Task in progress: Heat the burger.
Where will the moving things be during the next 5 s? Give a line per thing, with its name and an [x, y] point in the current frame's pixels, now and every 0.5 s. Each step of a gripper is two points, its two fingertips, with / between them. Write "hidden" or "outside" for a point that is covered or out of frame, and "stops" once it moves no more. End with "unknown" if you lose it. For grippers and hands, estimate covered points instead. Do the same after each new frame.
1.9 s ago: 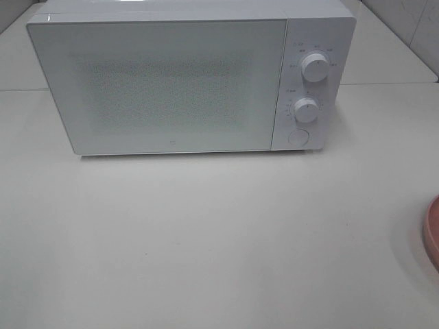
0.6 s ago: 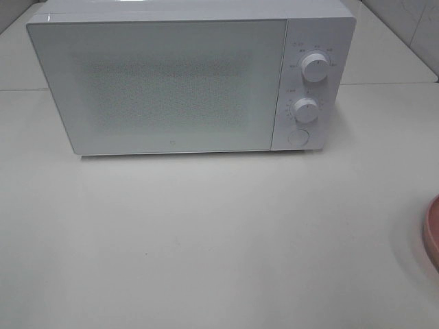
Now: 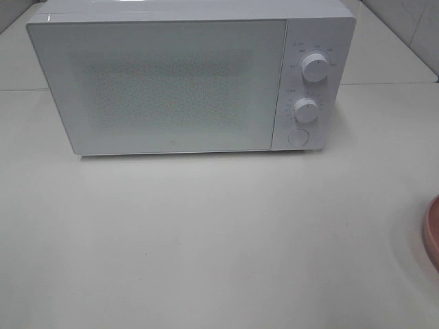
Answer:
black robot gripper: outside outside outside [338, 104]/[336, 114] [338, 120]/[337, 127] [330, 120]/[329, 125] [332, 122]/[332, 128] [338, 138]/[338, 144] [332, 139]/[332, 145] [318, 134]/[318, 140] [305, 134]/[305, 141]

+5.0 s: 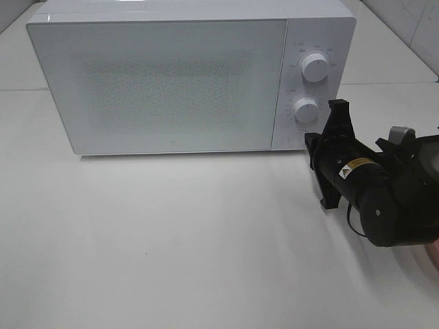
white microwave door: [167, 88] [167, 88] [167, 88] [165, 95] [136, 136] [115, 151] stops
black robot gripper: [305, 134]/[305, 141] [298, 133]/[298, 139] [294, 132]/[294, 138] [292, 132]/[292, 138] [292, 132]/[292, 138] [293, 132]/[293, 138] [295, 132]/[295, 138] [298, 133]/[298, 139] [303, 132]/[303, 137] [309, 135]/[310, 143] [321, 164]/[322, 178]

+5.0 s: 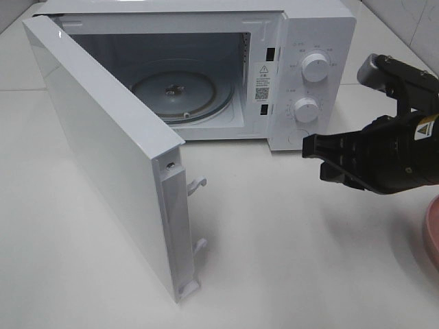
black robot gripper: [321, 164]/[322, 178] [354, 203]/[354, 218] [423, 212]/[420, 223] [438, 212]/[424, 223] [438, 219]/[416, 232] [438, 233]/[404, 248] [438, 241]/[399, 256] [435, 247]/[431, 251] [438, 240]/[438, 244] [438, 218]/[438, 222] [438, 212]/[438, 217]

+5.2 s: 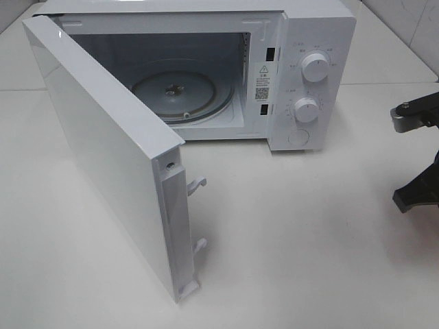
pink plate: hidden hidden hidden hidden hidden [425, 182] [388, 176] [354, 171] [334, 170] [314, 169] [292, 156]
burger: hidden hidden hidden hidden hidden [418, 145] [371, 142] [328, 139] [306, 140] [283, 141] [259, 130]
black robot gripper: [438, 209]/[438, 215] [438, 205]/[438, 211] [438, 209]/[438, 216] [438, 204]/[438, 212] [438, 200]/[438, 209] [438, 195]/[438, 206] [421, 193]/[420, 204] [402, 192]/[401, 203] [384, 193]/[381, 206] [365, 195]/[362, 208] [342, 182]/[338, 196]

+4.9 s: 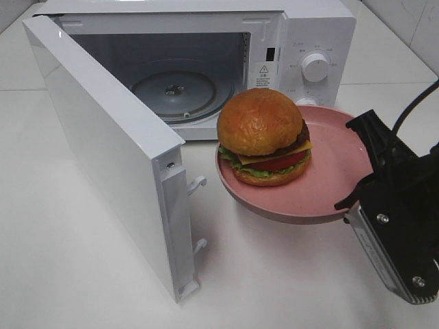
pink plate: [298, 164] [275, 135] [267, 138] [249, 135] [231, 132] [214, 127] [200, 122] [189, 113] [181, 104] [177, 104] [174, 101]
burger: [264, 137] [244, 110] [237, 114] [221, 112] [205, 111] [190, 108] [178, 102] [169, 94] [163, 84] [160, 85] [158, 83]
black robot gripper: [348, 190]/[344, 204] [321, 160]/[317, 173] [312, 162]/[308, 174] [292, 154]/[289, 166] [273, 147]/[270, 158] [255, 140]/[253, 150] [240, 132]/[238, 143] [227, 122]/[224, 133] [216, 112]/[214, 122] [208, 110]/[206, 120] [202, 107]/[200, 117]

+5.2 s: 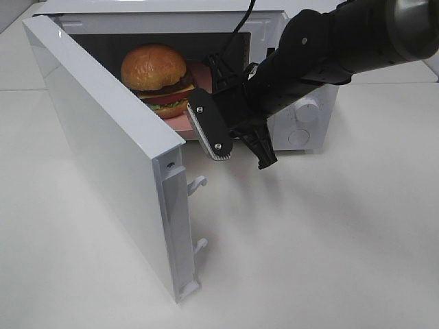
pink plate: [173, 99] [169, 90] [163, 83] [160, 80] [163, 83] [168, 85] [172, 86] [174, 87] stops
burger: [158, 82] [154, 71] [147, 66] [144, 62] [146, 66] [151, 68] [154, 69] stops
black robot gripper: [200, 106]/[198, 115] [192, 95]/[191, 104] [184, 88]/[182, 97] [178, 84]/[177, 93] [178, 88]/[177, 97] [181, 85]/[181, 101] [187, 81]/[187, 105] [198, 78]/[198, 115] [218, 76]/[222, 128] [236, 66]/[238, 124] [240, 55]/[234, 114]

